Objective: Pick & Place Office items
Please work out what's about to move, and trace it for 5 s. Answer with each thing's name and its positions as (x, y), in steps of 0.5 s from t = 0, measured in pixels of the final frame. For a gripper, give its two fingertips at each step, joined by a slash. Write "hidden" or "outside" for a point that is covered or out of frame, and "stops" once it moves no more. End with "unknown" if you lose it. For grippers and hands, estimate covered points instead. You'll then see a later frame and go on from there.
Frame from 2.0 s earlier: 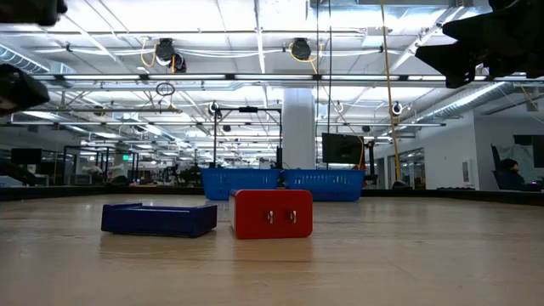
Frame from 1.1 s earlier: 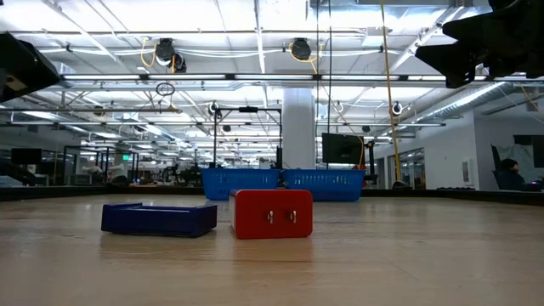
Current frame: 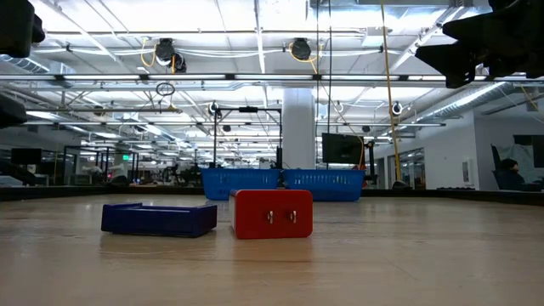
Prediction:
small blue box with label: hidden hidden hidden (113, 13) (273, 16) (330, 54) (300, 81) (268, 107) (239, 139) (229, 154) (228, 160)
robot's left gripper: outside outside outside outside (323, 1)/outside (325, 67)/(328, 63) (302, 93)/(305, 91) (260, 123)/(262, 122) (234, 151)/(237, 150) (225, 164)/(228, 163) (225, 173)/(228, 173)

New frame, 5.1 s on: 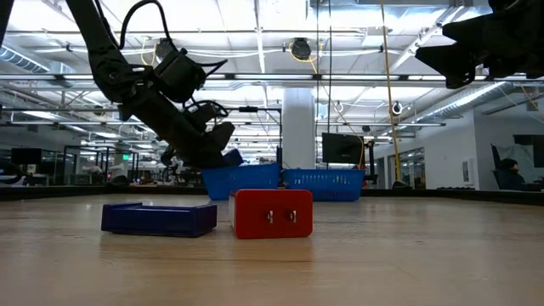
robot's left gripper: (225, 172)/(229, 171) (226, 173)/(231, 172) (226, 166)/(237, 163) (238, 123)/(246, 116) (252, 28)/(248, 4) outside outside (157, 192)/(104, 198) (167, 219)/(120, 236) (153, 227)/(113, 239) (152, 227)/(125, 235)

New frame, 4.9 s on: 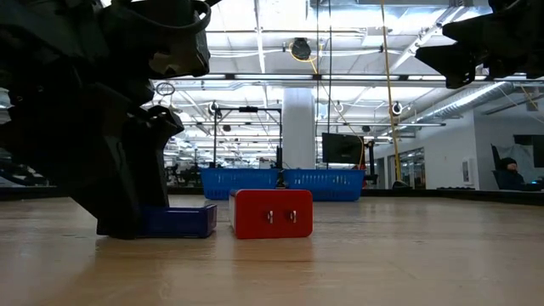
flat dark blue plastic case: (157, 221) (157, 221) (157, 221) (158, 221) (158, 221) (159, 221) (162, 220) (162, 220) (184, 131) (238, 21) (288, 38)
robot's left gripper: (153, 227)/(124, 235) (158, 225)/(130, 233) (157, 225)/(133, 233) (158, 224)/(133, 233) (160, 224)/(132, 233) (159, 224)/(135, 232) (159, 224)/(137, 231) (159, 224)/(138, 231) (180, 136)/(165, 126) (233, 21)/outside (285, 52)/(287, 37)

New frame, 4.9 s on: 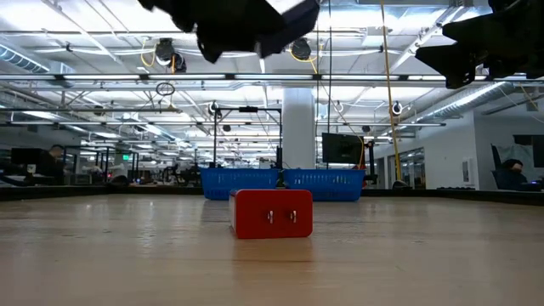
flat dark blue plastic case: (287, 28) (291, 78) (270, 113) hidden hidden hidden hidden hidden hidden hidden hidden
robot's left gripper: (279, 40)/(279, 22) (288, 86)/(293, 76) (273, 117)/(280, 111) (246, 146)/(255, 143) (237, 158)/(247, 155) (234, 161)/(246, 157) (233, 160)/(245, 155) (252, 93)/(256, 79) (255, 65)/(256, 41) outside (280, 16)/outside
robot's right gripper: (441, 44)/(417, 64) (441, 44)/(417, 64) (441, 44)/(417, 64) (441, 44)/(417, 64) (441, 44)/(417, 64) (441, 44)/(417, 64) (441, 44)/(416, 64) (441, 44)/(416, 64) (441, 30)/(417, 58) stops

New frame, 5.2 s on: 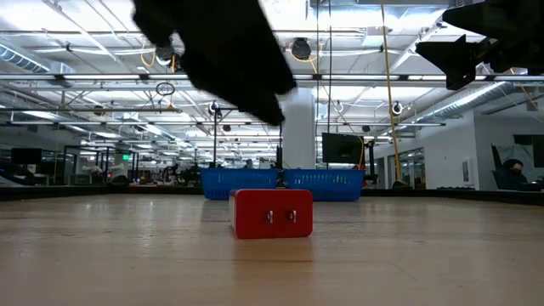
red wall charger: (271, 213) (282, 215) (276, 215) (250, 212) (250, 212) (258, 211) (269, 173) (280, 136) (284, 120) (283, 120) (286, 111)
robot's left gripper: (278, 109)/(283, 71) (269, 186)/(286, 180) (266, 188)/(275, 185) (239, 176)/(238, 169) (215, 193)/(251, 168) (229, 229)/(264, 220) (247, 212)/(268, 206) (263, 122)/(274, 107) (268, 121)/(271, 126) (278, 114)/(282, 120) (270, 107)/(273, 115)
robot's right gripper: (441, 30)/(416, 58) (441, 31)/(416, 59) (441, 33)/(416, 60) (441, 35)/(416, 62) (441, 38)/(416, 64) (441, 41)/(417, 67) (441, 41)/(417, 67) (439, 26)/(416, 64) (403, 90)/(399, 123) (333, 82)/(336, 123) (292, 92)/(299, 135)

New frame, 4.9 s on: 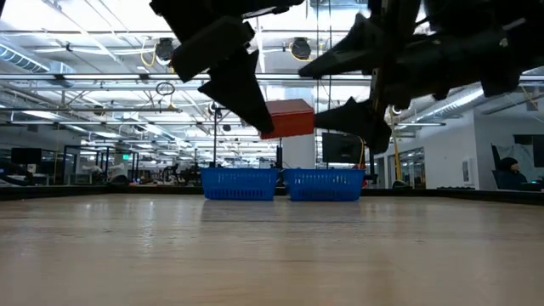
red wall charger: (283, 119) (294, 88) (296, 83) (306, 69) (333, 72) (343, 72) (343, 71) (334, 79) (336, 131) (341, 151) (341, 175)
robot's left gripper: (270, 115)/(273, 123) (277, 87)/(282, 93) (277, 86)/(283, 92) (263, 84)/(268, 71) outside (180, 25)/outside (134, 37)/(110, 0) (134, 75)/(120, 50) (135, 80)/(127, 60) stops
robot's right gripper: (292, 85)/(299, 129) (290, 86)/(297, 129) (291, 85)/(293, 107) (301, 73)/(300, 94) (340, 74)/(338, 93) (344, 72)/(341, 90) (344, 73)/(341, 91) (337, 79)/(336, 94) (329, 142)/(336, 147) (339, 156)/(347, 159) (332, 153)/(353, 162)

